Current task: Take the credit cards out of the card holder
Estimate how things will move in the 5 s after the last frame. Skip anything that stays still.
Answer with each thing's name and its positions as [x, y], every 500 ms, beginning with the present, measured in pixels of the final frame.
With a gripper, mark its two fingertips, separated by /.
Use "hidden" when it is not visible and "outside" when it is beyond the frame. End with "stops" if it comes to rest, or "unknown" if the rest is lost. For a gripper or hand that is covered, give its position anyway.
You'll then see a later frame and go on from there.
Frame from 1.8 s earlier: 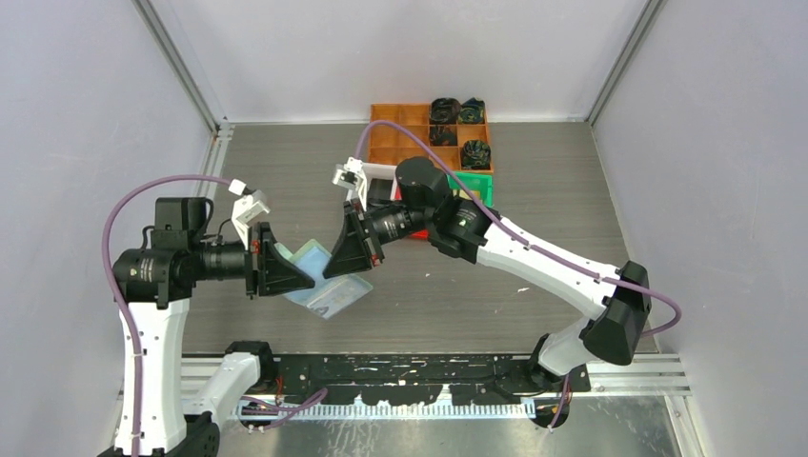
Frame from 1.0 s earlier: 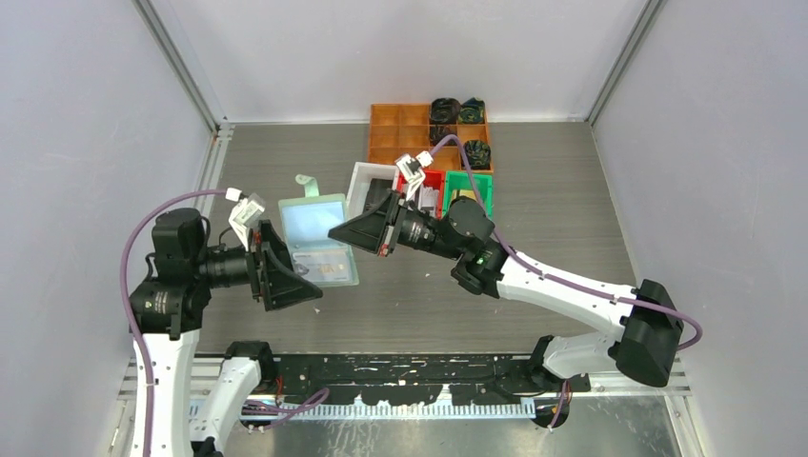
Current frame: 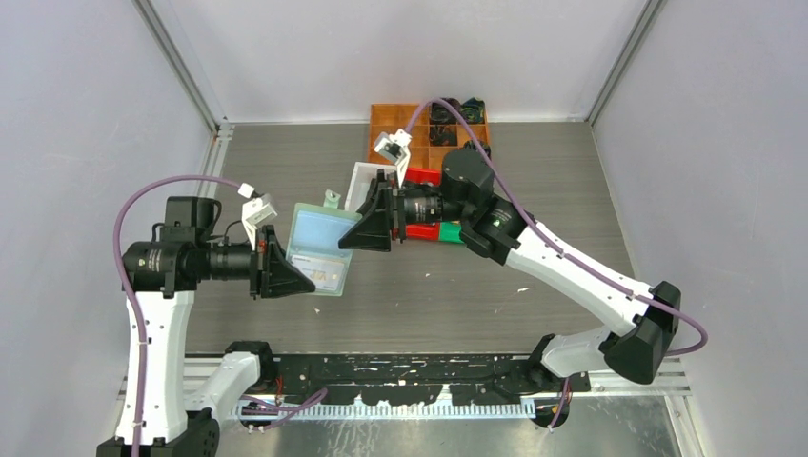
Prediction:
green card holder with blue sleeves: [321, 249] [317, 243] [313, 238] [319, 223] [326, 213] [328, 211] [323, 217] [318, 232] stops
silver-white credit card: [316, 271] [309, 265] [302, 259] [303, 241] [306, 228] [308, 225] [303, 228] stops
robot's left gripper: [314, 280]/[315, 284] [313, 281]/[314, 285] [310, 266]/[315, 289] [318, 255]/[322, 272] [318, 243]/[321, 252] [319, 230]/[320, 233] [312, 224]/[315, 227] [299, 239]/[303, 241] [306, 242]/[308, 245] stops
robot's right gripper: [339, 243]/[341, 231] [328, 248]/[329, 241] [321, 238]/[321, 237] [327, 219]/[328, 219] [344, 207]/[344, 207] [345, 208]/[344, 208] [353, 210]/[358, 206] [365, 188]/[372, 188] [324, 244]/[327, 244] [318, 237]/[321, 236] [323, 240]/[328, 237]

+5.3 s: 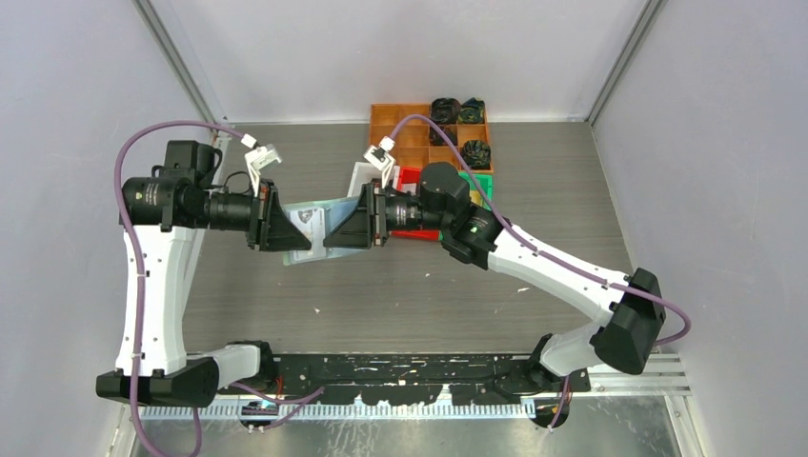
green card holder with blue sleeves: [324, 231] [323, 236] [322, 240] [321, 244] [323, 244] [326, 244] [326, 250] stops
silver-white credit card: [306, 234] [307, 238] [311, 243] [316, 247] [320, 249] [323, 249] [318, 258] [320, 261] [323, 259] stops

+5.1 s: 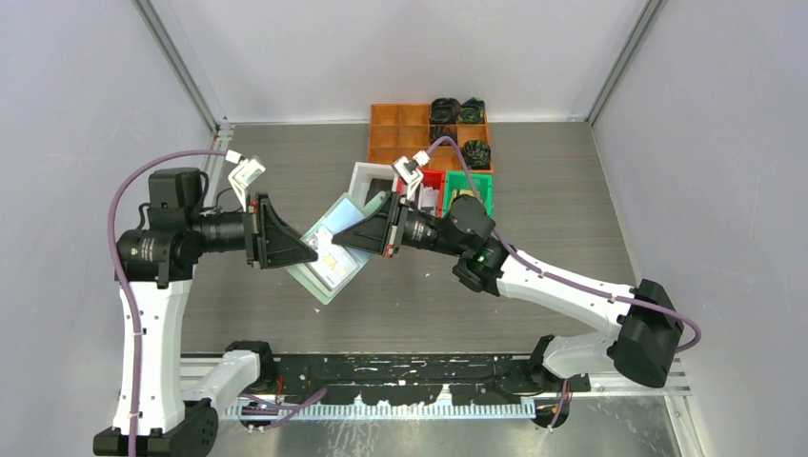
green card holder with blue sleeves: [332, 249] [334, 250] [330, 260] [326, 271] [327, 276] [326, 280] [329, 280] [328, 268] [328, 262] [320, 234] [309, 232]
silver-white credit card: [327, 258] [325, 263] [318, 274] [313, 278] [313, 279] [312, 282] [315, 282] [314, 268] [314, 263] [310, 230] [301, 229]
robot's left gripper: [317, 249]/[318, 254] [317, 249]/[318, 252] [310, 262]/[312, 266] [308, 269]/[309, 274] [310, 270]/[310, 275] [308, 269]/[309, 276] [306, 271]/[313, 307] [322, 268]/[324, 280] [325, 262]/[326, 266] [324, 234]/[326, 235] [310, 225]/[312, 225]
robot's right gripper: [334, 235]/[334, 235] [338, 235]/[338, 235] [357, 237]/[366, 205] [334, 285]/[332, 248] [317, 291]/[313, 265] [311, 272]/[311, 270] [320, 268]/[320, 265] [321, 257]/[320, 253] [330, 235]/[335, 215] [345, 223]/[353, 214] [326, 233]/[341, 232]

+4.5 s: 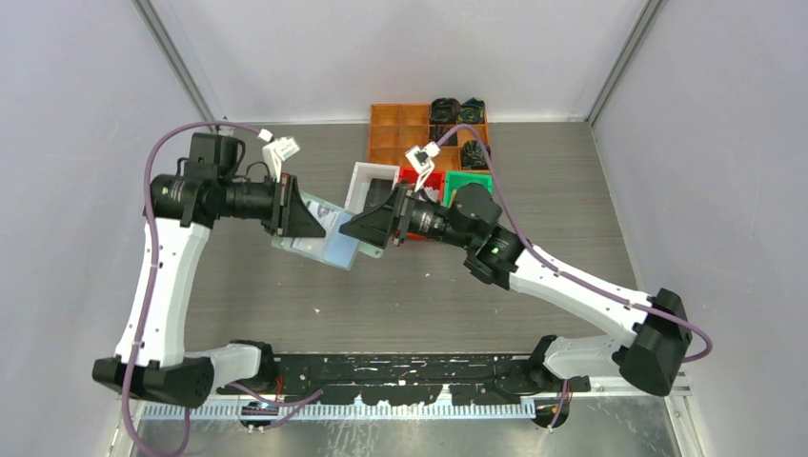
green card holder with blue sleeves: [319, 231] [308, 232] [303, 232] [301, 229] [302, 227] [306, 226] [310, 228] [315, 228] [316, 227] [321, 230] [331, 230]
robot's right gripper: [341, 226]/[351, 219] [325, 233]/[341, 232] [344, 217]/[363, 223] [322, 217]/[330, 225] [312, 225]/[315, 231] [313, 226]/[314, 229] [317, 223]/[317, 225] [328, 213]/[328, 215] [327, 211]/[326, 215] [325, 218]/[325, 218] [343, 219]/[343, 219]

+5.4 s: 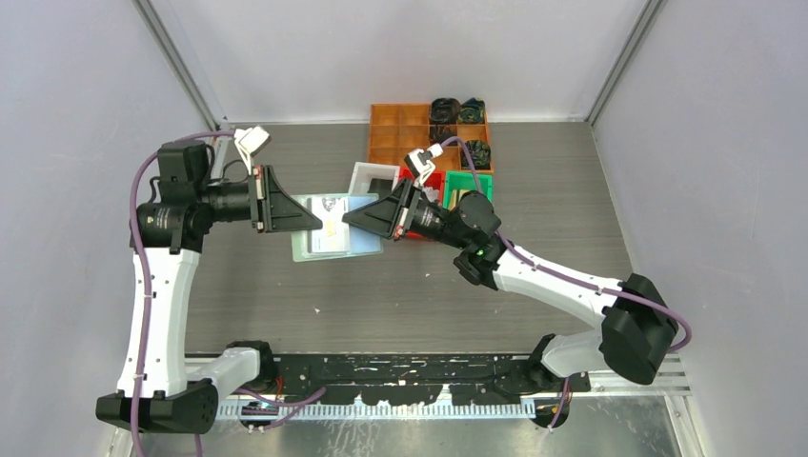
green card holder with blue sleeves: [336, 227] [336, 227] [332, 225] [326, 225] [328, 224] [325, 223] [312, 227] [312, 232] [313, 232] [313, 235] [312, 241]
silver-white credit card: [330, 225] [331, 225] [334, 225] [333, 223] [333, 223] [352, 216] [433, 187] [428, 199] [423, 202] stops
robot's left gripper: [321, 222]/[321, 222] [320, 220]/[320, 220] [317, 217]/[318, 218] [316, 218]/[318, 218] [315, 216]/[316, 217] [312, 214]/[314, 214] [302, 220]/[305, 221] [301, 226]/[305, 227] [304, 226]/[307, 227] [304, 228]/[307, 229] [302, 236]/[305, 238]
robot's right gripper: [344, 216]/[344, 216] [347, 215]/[347, 215] [355, 217]/[355, 217] [347, 219]/[347, 223] [348, 218]/[345, 222] [364, 209]/[364, 209] [438, 185]/[438, 185] [436, 198]/[436, 198] [419, 194]/[419, 194] [418, 194]/[427, 197] [390, 174]/[421, 180]

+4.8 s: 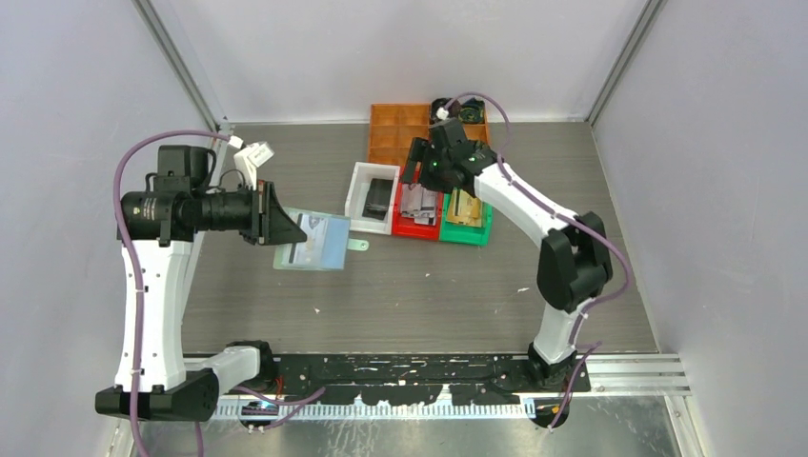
green card holder with blue sleeves: [312, 240] [312, 245] [313, 241] [314, 233] [318, 236] [326, 241] [324, 245] [323, 246] [328, 233] [329, 229] [321, 232]
robot's left gripper: [303, 234]/[306, 235] [303, 240]/[305, 241] [305, 238]/[307, 240] [310, 226]/[311, 229] [310, 232]/[311, 234] [313, 233]/[314, 236] [310, 232]/[311, 235] [307, 236]/[309, 239] [305, 245]/[309, 251] [302, 241]/[316, 258] [291, 229]/[309, 241]
robot's right gripper: [402, 181]/[427, 187] [361, 186]/[385, 186] [341, 223]/[354, 214] [337, 239]/[350, 224] [347, 237]/[360, 210] [337, 233]/[338, 225] [336, 238]/[338, 232] [337, 236]/[337, 236] [332, 215]/[333, 215] stops

